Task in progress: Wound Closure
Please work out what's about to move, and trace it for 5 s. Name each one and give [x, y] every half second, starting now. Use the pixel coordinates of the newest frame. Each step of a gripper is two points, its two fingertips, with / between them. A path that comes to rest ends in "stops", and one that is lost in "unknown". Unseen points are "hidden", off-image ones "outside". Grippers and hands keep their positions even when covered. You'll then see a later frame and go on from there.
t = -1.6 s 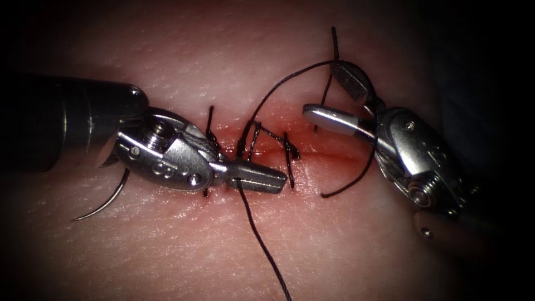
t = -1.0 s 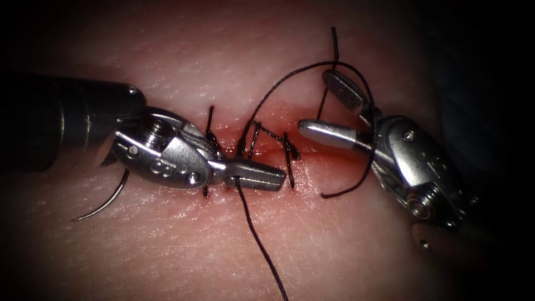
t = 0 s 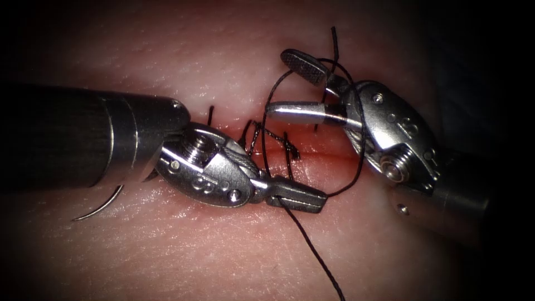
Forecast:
black suture thread: [265, 146] [269, 151] [271, 155] [278, 162] [267, 165] [252, 166] [255, 165] [251, 153] [248, 151] [257, 157] [271, 167]
left gripper: [326, 198]/[322, 208] [331, 213]/[326, 223] [337, 223]/[332, 233] [349, 203]/[343, 215] [326, 161]/[320, 173] [295, 118]/[290, 131] [285, 99]/[280, 112] [276, 110]/[272, 121] [278, 131]/[274, 141] [283, 148]/[280, 158] [288, 168]/[286, 178]
right gripper: [283, 54]/[267, 109] [285, 50]/[264, 100] [283, 50]/[259, 98] [258, 83]/[256, 134] [239, 131]/[250, 188] [228, 171]/[244, 233] [228, 173]/[249, 240] [242, 142]/[255, 212] [262, 92]/[266, 161] [279, 67]/[274, 131] [291, 62]/[276, 117]

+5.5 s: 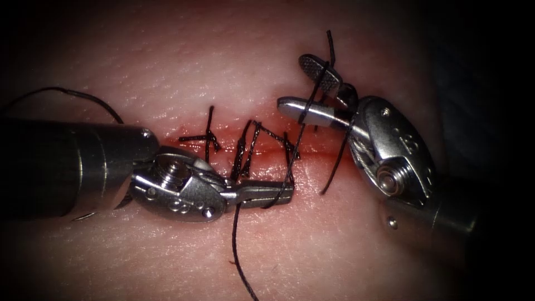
black suture thread: [284, 177] [282, 187] [280, 196] [279, 194] [280, 188] [279, 184] [277, 184] [273, 184] [272, 184] [275, 181] [281, 168]
left gripper: [294, 188]/[292, 197] [287, 197]/[285, 207] [279, 206]/[278, 216] [275, 202]/[273, 212] [274, 196]/[273, 206] [271, 181]/[273, 210] [260, 173]/[264, 222] [244, 182]/[247, 221] [242, 200]/[243, 213] [262, 204]/[261, 217] [277, 190]/[276, 204]
right gripper: [303, 58]/[278, 104] [306, 73]/[275, 111] [310, 88]/[273, 118] [325, 89]/[283, 117] [334, 89]/[292, 117] [335, 88]/[292, 116] [338, 87]/[294, 114] [339, 86]/[296, 113] [339, 86]/[295, 112] [344, 83]/[300, 108] [361, 63]/[316, 84]

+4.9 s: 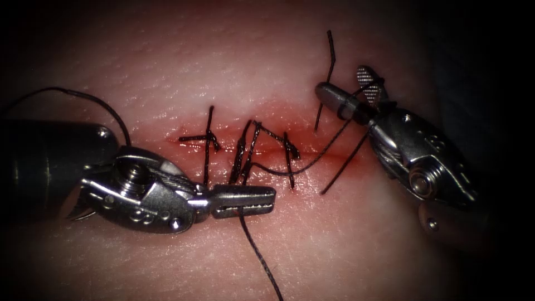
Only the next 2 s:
black suture thread: [280, 171] [287, 155] [290, 151] [293, 150] [294, 149]
left gripper: [275, 194]/[273, 207] [286, 176]/[284, 190] [289, 171]/[288, 185] stops
right gripper: [362, 67]/[317, 88] [356, 49]/[313, 67] [342, 44]/[310, 58] [326, 42]/[309, 51] [317, 41]/[308, 48]

